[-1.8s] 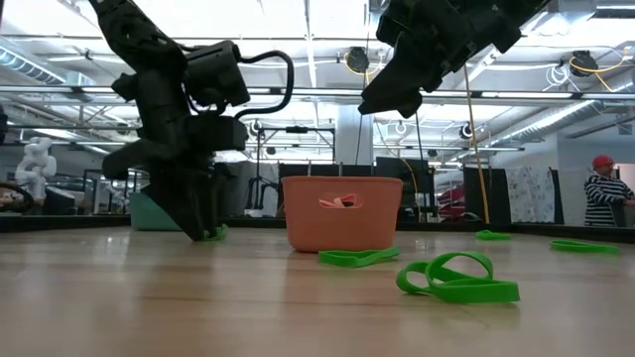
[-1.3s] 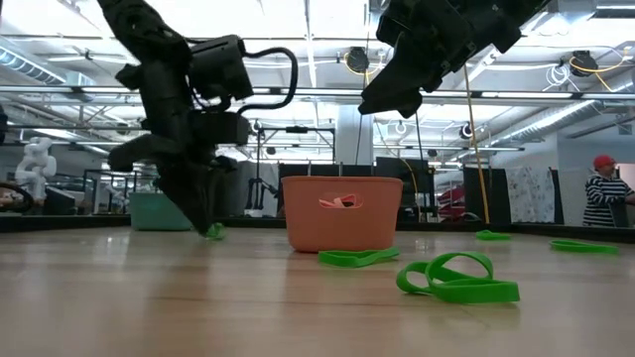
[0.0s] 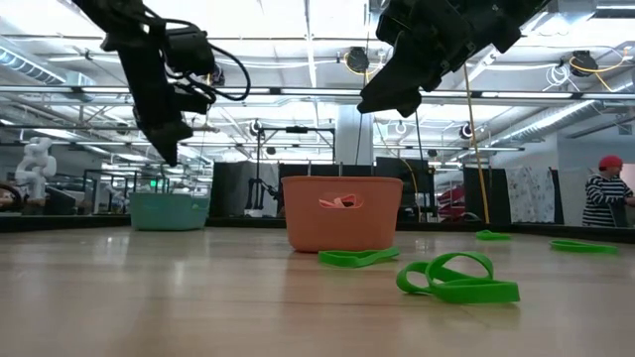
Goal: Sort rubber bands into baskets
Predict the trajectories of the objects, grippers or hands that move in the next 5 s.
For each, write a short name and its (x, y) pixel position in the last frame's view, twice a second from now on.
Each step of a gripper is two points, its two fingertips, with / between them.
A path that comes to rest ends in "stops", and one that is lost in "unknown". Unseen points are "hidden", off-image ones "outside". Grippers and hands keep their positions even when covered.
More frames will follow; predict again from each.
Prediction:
green rubber band: (458, 279) (458, 279) (458, 279) (458, 279) (458, 279) (458, 279) (441, 218) (356, 128) (317, 120) (316, 129) (317, 130)
robot's left gripper: (172, 165)/(173, 165) (168, 164)/(172, 168) (224, 144)/(223, 135) (276, 83)/(265, 72) (298, 83)/(284, 75) (264, 88)/(241, 78) (264, 78)/(239, 66) (283, 69)/(250, 47) (311, 115)/(297, 99) (310, 125)/(298, 112) (305, 138)/(294, 127)
robot's right gripper: (361, 97)/(358, 110) (361, 97)/(358, 110) (361, 97)/(358, 110) (403, 92)/(393, 113) (487, 68)/(437, 100) (471, 246)/(415, 246) (470, 257)/(465, 258) (343, 139)/(343, 139) (318, 138)/(318, 138) (318, 143)/(318, 143) (314, 145)/(314, 145)

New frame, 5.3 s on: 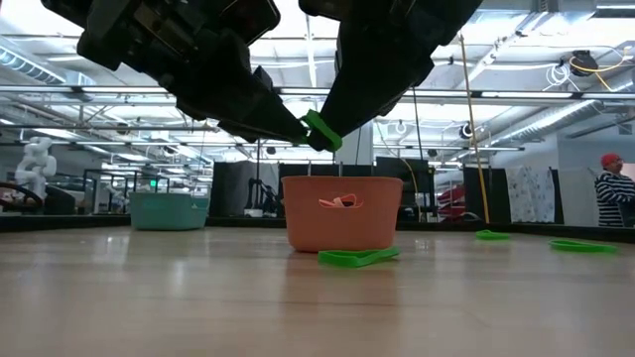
green rubber band: (319, 130) (303, 161) (257, 140) (221, 141) (200, 172) hidden hidden hidden hidden hidden hidden
green rubber band: (488, 234) (488, 234) (488, 234) (488, 234) (488, 234) (488, 234) (484, 232) (402, 173) (358, 135) (344, 111) (338, 113)
robot's left gripper: (302, 135)/(298, 130) (295, 151)/(294, 151) (268, 136)/(268, 136) (211, 138)/(211, 138) (191, 165)/(191, 165) (180, 195)/(181, 196) (174, 190)/(177, 194) (253, 133)/(249, 124) (311, 94)/(304, 88) (340, 109)/(333, 106) (336, 115)/(336, 114)
robot's right gripper: (314, 145)/(314, 145) (330, 146)/(326, 149) (406, 136)/(393, 138) (468, 195)/(459, 188) (480, 206)/(489, 204) (489, 242)/(497, 238) (488, 231)/(488, 231) (403, 161)/(403, 161) (357, 111)/(357, 111) (344, 84)/(344, 84) (343, 82)/(343, 82)

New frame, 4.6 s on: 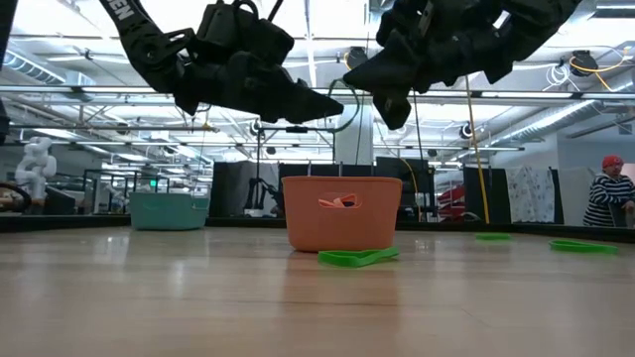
green rubber band: (342, 106) (337, 114) (272, 161) (204, 182) hidden hidden hidden hidden hidden hidden hidden
robot's left gripper: (342, 107)/(335, 104) (336, 118)/(336, 118) (272, 144)/(272, 144) (197, 173)/(197, 173) (186, 193)/(186, 193) (178, 191)/(182, 195) (214, 141)/(218, 140) (250, 124)/(245, 115) (267, 146)/(262, 137) (270, 142)/(265, 132) (270, 143)/(265, 133)
robot's right gripper: (343, 82)/(343, 82) (343, 84)/(343, 84) (355, 139)/(360, 143) (340, 168)/(351, 173) (321, 213)/(333, 213) (324, 235)/(333, 233) (327, 209)/(328, 209) (330, 187)/(330, 187) (345, 221)/(351, 221) (342, 237)/(355, 235) (354, 226)/(355, 226)

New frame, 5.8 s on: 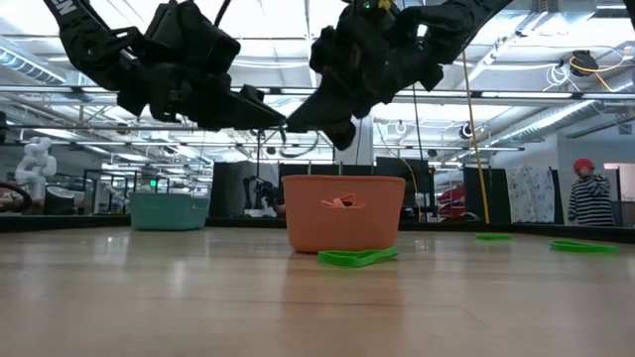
green rubber band: (299, 141) (297, 129) (295, 118) (275, 132) (226, 147) (188, 159) hidden hidden hidden hidden hidden
robot's left gripper: (284, 120)/(271, 119) (287, 119)/(276, 121) (289, 111)/(280, 112) (285, 120)/(284, 120) (231, 132)/(231, 132) (180, 169)/(180, 169) (170, 189)/(172, 192) (171, 178)/(176, 185) (168, 187)/(172, 189) (179, 167)/(171, 157) (213, 141)/(200, 129)
robot's right gripper: (289, 126)/(289, 126) (283, 105)/(283, 105) (279, 97)/(279, 97) (279, 105)/(279, 114) (305, 153)/(310, 163) (305, 152)/(311, 164) (310, 156)/(315, 169) (334, 146)/(341, 156) (403, 174)/(410, 176) (461, 204)/(469, 201) (486, 245)/(494, 243)

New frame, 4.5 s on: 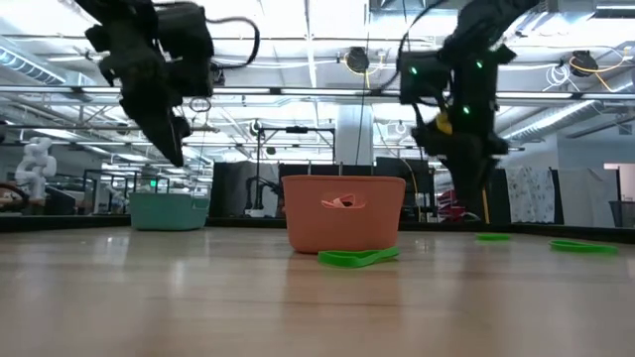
green rubber band: (493, 237) (494, 237) (425, 209) (338, 119) (328, 88) (323, 82) (320, 94) (251, 127) (179, 167) (159, 183) (157, 186)
robot's left gripper: (179, 167)/(171, 157) (213, 141)/(200, 129) (240, 131)/(227, 121) (271, 83)/(264, 77) (305, 79)/(298, 71) (328, 92)/(322, 85) (325, 91)/(325, 90) (260, 130)/(260, 130) (179, 162)/(179, 162) (173, 172)/(175, 178) (160, 174)/(158, 182)
robot's right gripper: (461, 204)/(469, 201) (486, 245)/(494, 243) (420, 200)/(420, 200) (332, 99)/(332, 99) (319, 54)/(319, 54) (319, 55)/(319, 55) (319, 63)/(319, 68) (356, 126)/(356, 139) (363, 132)/(363, 145) stops

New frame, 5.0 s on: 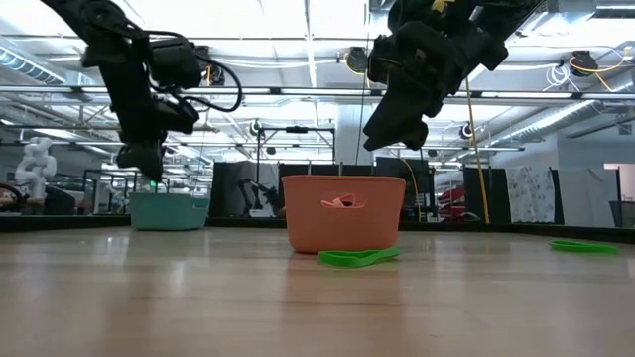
green rubber band: (358, 258) (358, 258) (358, 258) (358, 258) (357, 250) (356, 232) (322, 195) (205, 129) (173, 154) (174, 187) hidden
robot's left gripper: (160, 174)/(158, 182) (171, 162)/(168, 166) (231, 54)/(214, 36) (294, 111)/(264, 105) (342, 243)/(321, 257) (333, 262)/(321, 267) (333, 154)/(332, 154) (195, 94)/(195, 94) (176, 139)/(176, 139) (169, 192)/(168, 192) (170, 199)/(169, 202)
robot's right gripper: (365, 134)/(365, 147) (368, 136)/(369, 150) (368, 136)/(369, 150) (368, 136)/(369, 150) (380, 128)/(379, 145) (380, 128)/(378, 145) (382, 130)/(381, 147) (436, 137)/(431, 152) (511, 141)/(506, 155) (540, 175)/(535, 181) (572, 210)/(567, 212)

